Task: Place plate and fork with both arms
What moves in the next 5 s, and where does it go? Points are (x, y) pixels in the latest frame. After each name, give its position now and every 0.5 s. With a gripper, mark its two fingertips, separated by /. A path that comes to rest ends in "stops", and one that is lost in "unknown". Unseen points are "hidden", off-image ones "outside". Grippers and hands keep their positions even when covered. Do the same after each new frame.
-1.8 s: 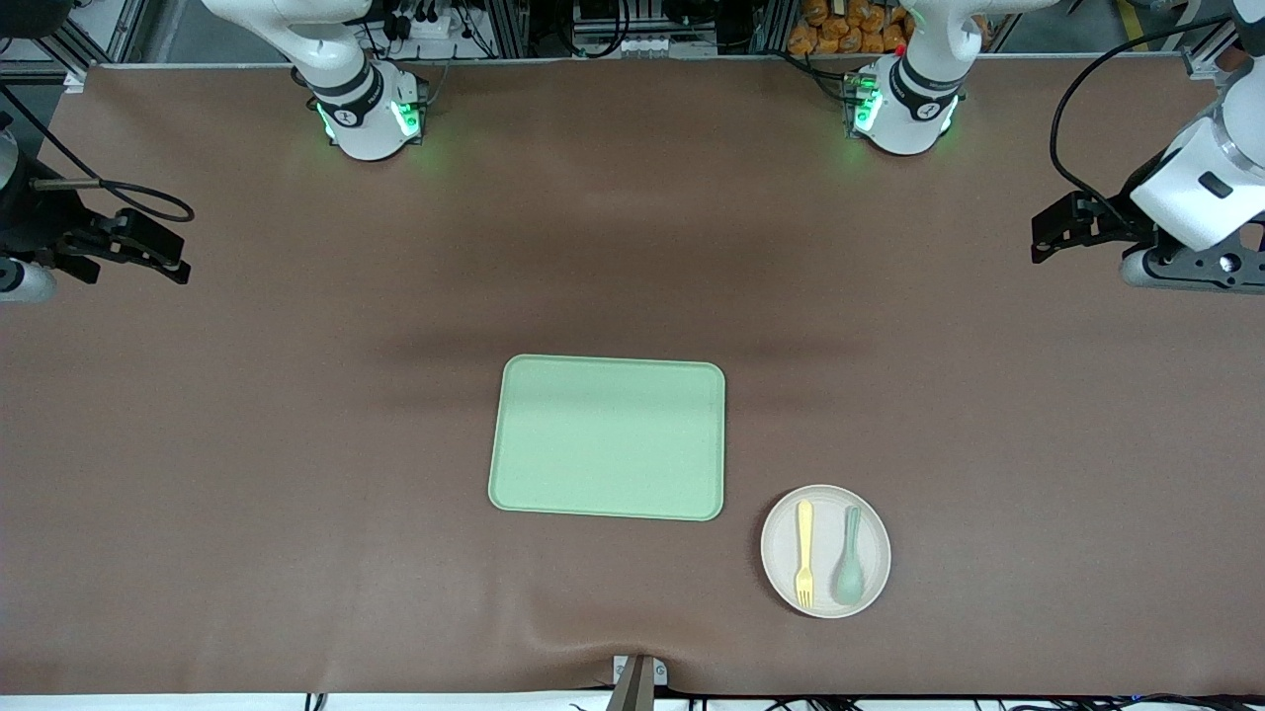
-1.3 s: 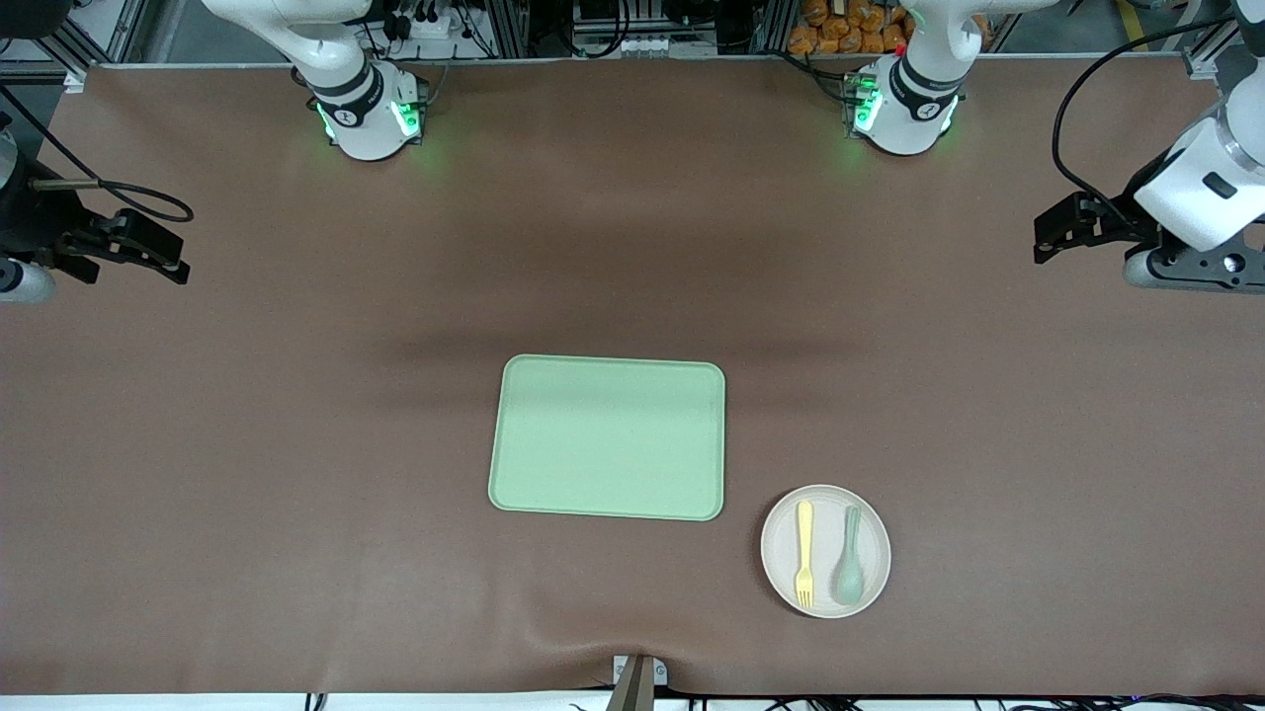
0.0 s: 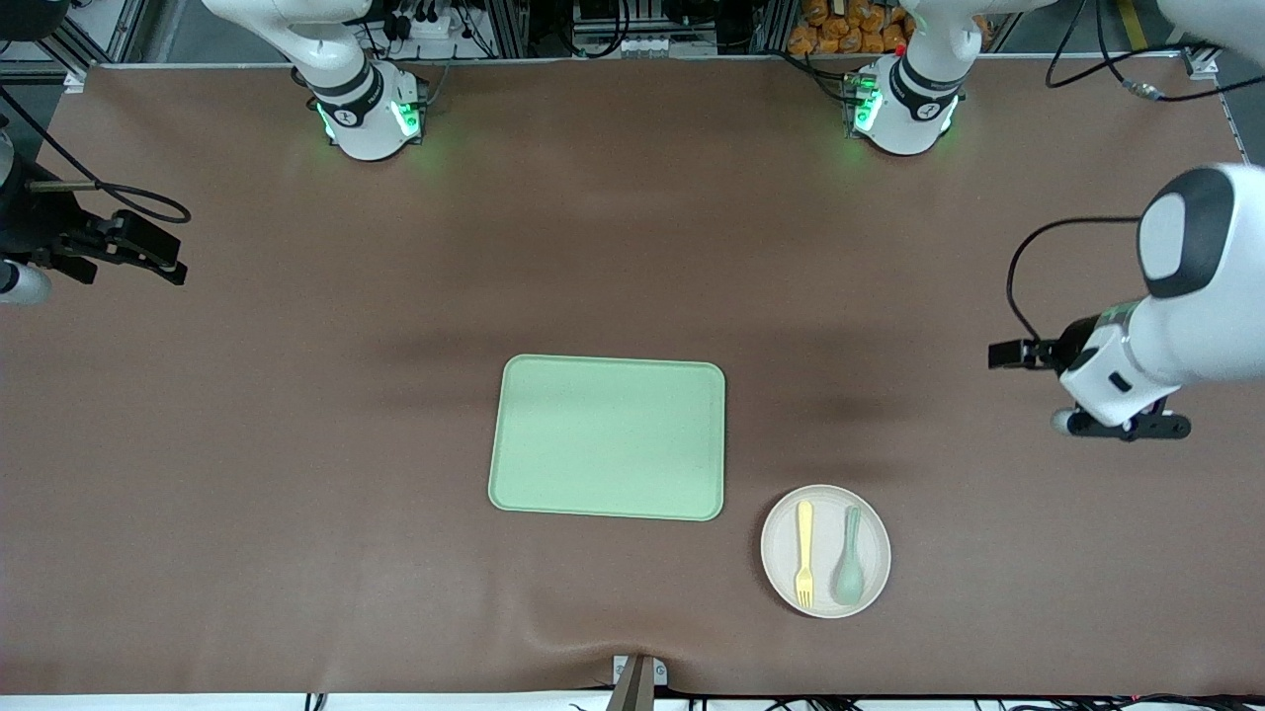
robot's left gripper: (993, 362)/(1059, 363) (976, 418)/(1036, 415) (947, 458)/(1002, 448) (898, 496)/(948, 485) (879, 512)/(928, 500) (879, 520)/(927, 508) (888, 535)/(937, 523) (883, 549)/(930, 534) (862, 561)/(907, 545) (869, 562)/(898, 551) (875, 563)/(893, 556)

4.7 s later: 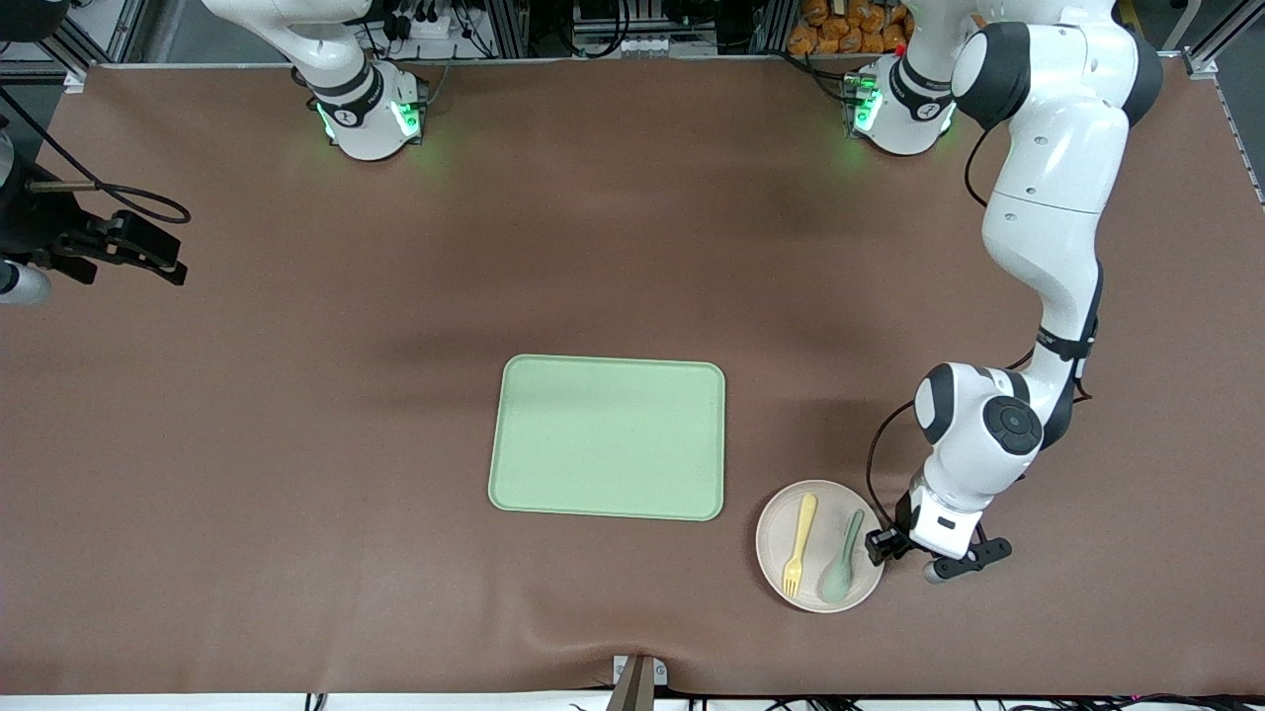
round beige plate: (820, 547) (825, 550) (828, 568) (835, 570) (845, 557) (802, 533) (752, 506) (660, 468) (635, 457) (641, 448) (648, 438)
yellow fork: (798, 545) (805, 550) (814, 572) (824, 577) (834, 565) (790, 540) (741, 514) (650, 474) (625, 464) (631, 455) (636, 446)
pale green spoon: (842, 559) (848, 560) (853, 570) (862, 569) (875, 557) (832, 533) (782, 506) (688, 472) (661, 462) (666, 453) (672, 444)
robot's left gripper: (874, 562)/(893, 555) (879, 562)/(889, 558) (883, 562)/(885, 561) (888, 562)/(889, 561) (904, 544)/(906, 543) (894, 518)/(896, 518) (814, 495)/(816, 494) (716, 460)/(718, 460) (691, 455)/(693, 455) (698, 445)/(700, 445) (702, 435)/(704, 435)

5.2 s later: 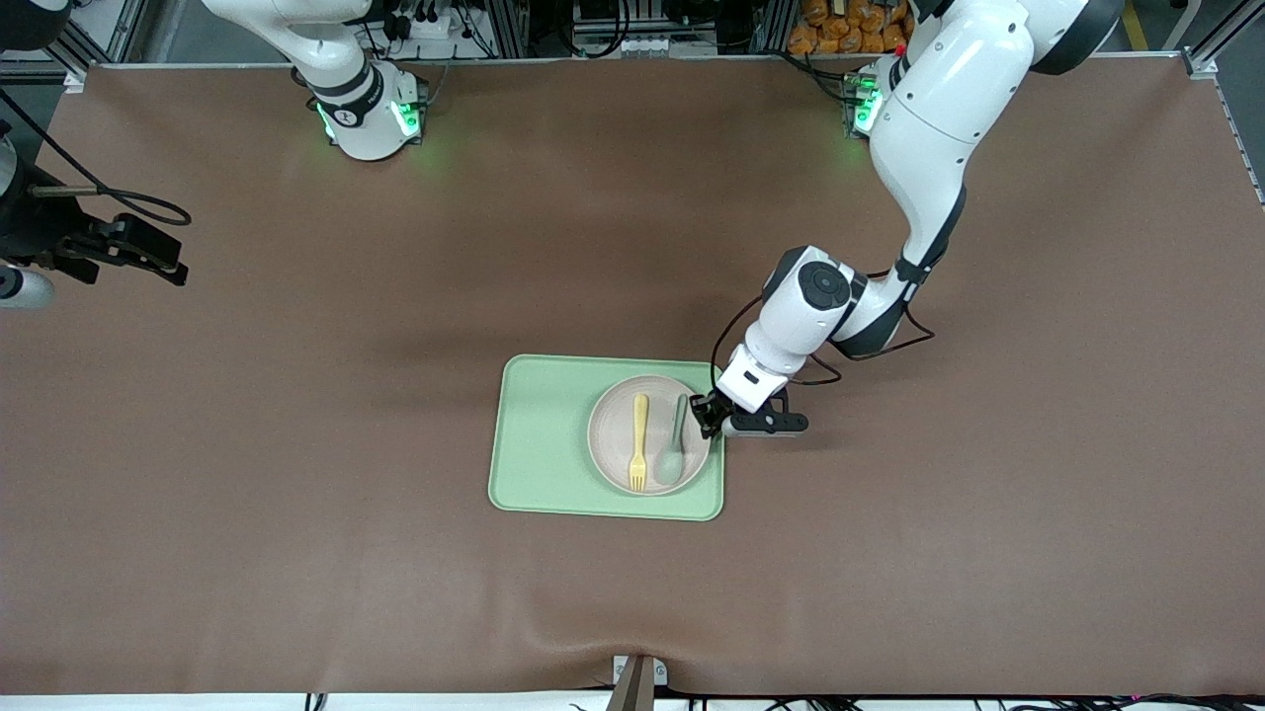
robot's left gripper: (703, 434)/(705, 434) (695, 432)/(715, 432) (704, 448)/(752, 447) (755, 462)/(805, 456) (825, 465)/(879, 453) (875, 439)/(937, 431) (913, 401)/(982, 395) (955, 340)/(1031, 342) (1024, 300)/(1105, 306) (1024, 294)/(1106, 300) (1041, 275)/(1125, 279)
robot's right gripper: (99, 276)/(181, 277) (99, 276)/(181, 277) (106, 283)/(187, 284) (106, 286)/(187, 286) (169, 328)/(247, 321) (299, 398)/(368, 387) (449, 427)/(511, 425) (520, 439)/(578, 439) (576, 442)/(626, 444) (606, 436)/(646, 437) (610, 438)/(645, 439)

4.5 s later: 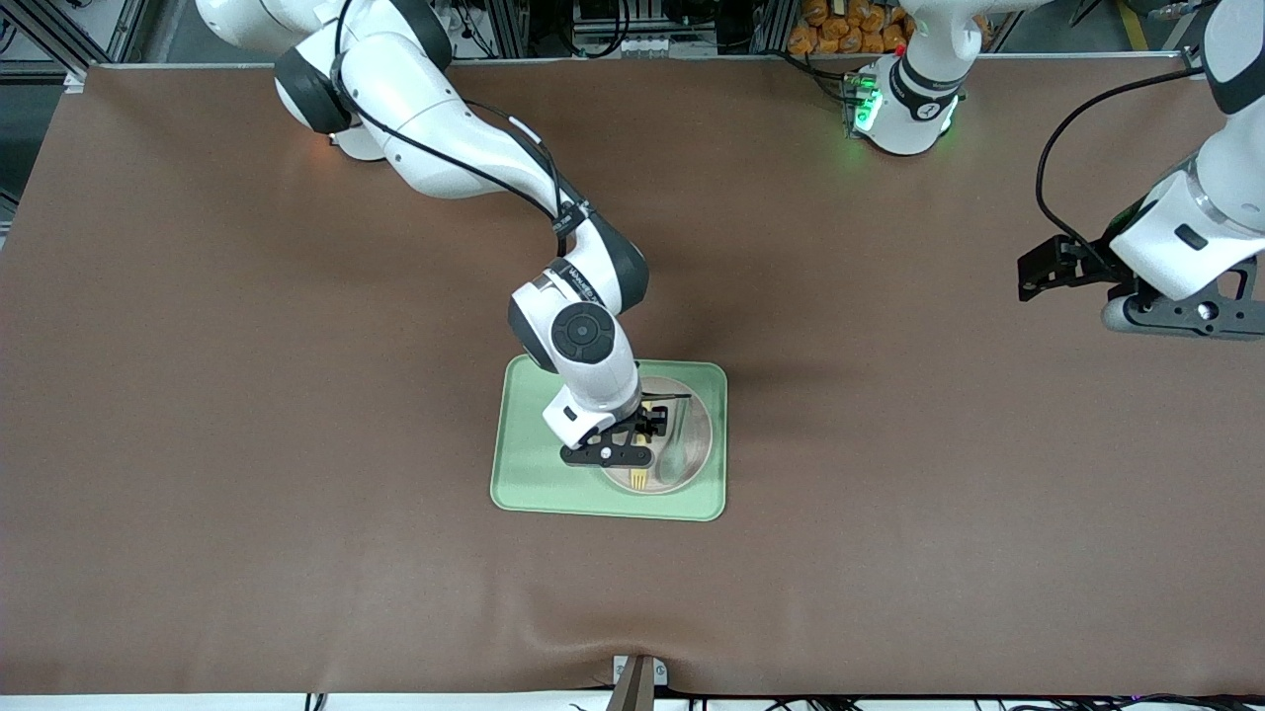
yellow fork: (640, 442) (640, 442) (640, 442) (640, 442) (638, 441) (636, 441) (609, 450) (582, 459) (556, 468) (551, 454) (551, 440)
robot's left gripper: (1024, 294)/(1106, 300) (1041, 274)/(1126, 279) (1056, 240)/(1143, 246) (1035, 213)/(1119, 225) (1037, 227)/(1123, 235) (1030, 231)/(1116, 236) stops
robot's right gripper: (606, 437)/(646, 437) (611, 438)/(645, 439) (616, 436)/(647, 436) (619, 435)/(647, 436) (624, 435)/(644, 435) (629, 437)/(640, 437) (628, 439)/(637, 439) (590, 452)/(600, 453) (549, 461)/(559, 461) (545, 444)/(554, 444) (541, 436)/(557, 436)

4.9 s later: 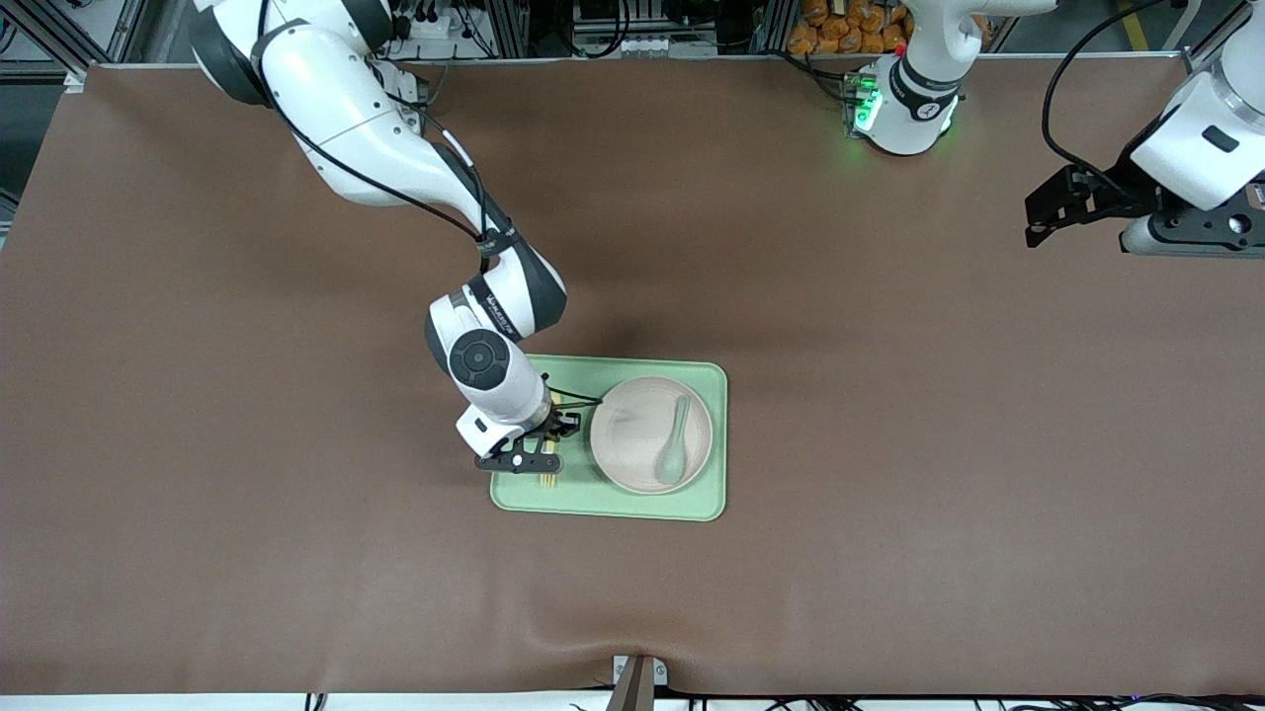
robot's right gripper: (544, 436)/(554, 436) (530, 435)/(560, 436) (465, 457)/(522, 463) (358, 460)/(417, 468) (275, 402)/(343, 411) (206, 328)/(283, 335) (144, 285)/(224, 284) (121, 298)/(203, 296) (76, 298)/(159, 297) (70, 289)/(155, 287) (70, 287)/(155, 286)

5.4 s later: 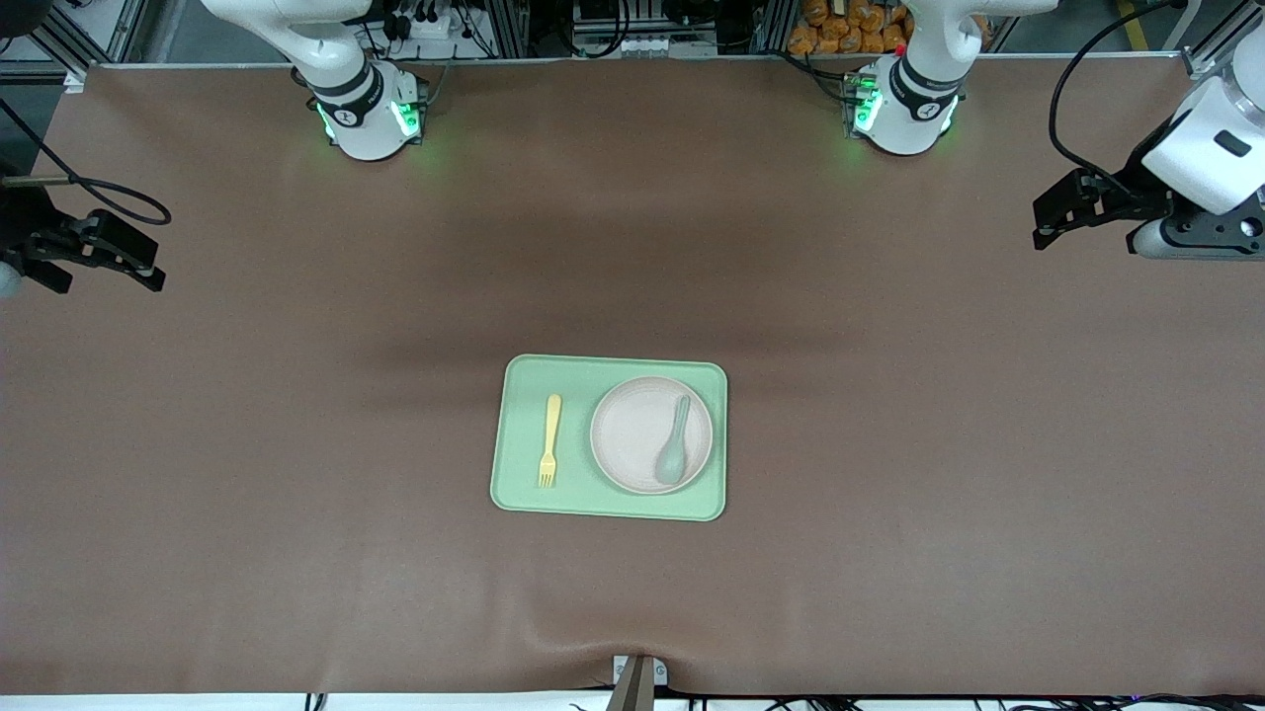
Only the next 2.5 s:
robot's left gripper: (1041, 244)/(1125, 246) (1080, 250)/(1165, 247) stops

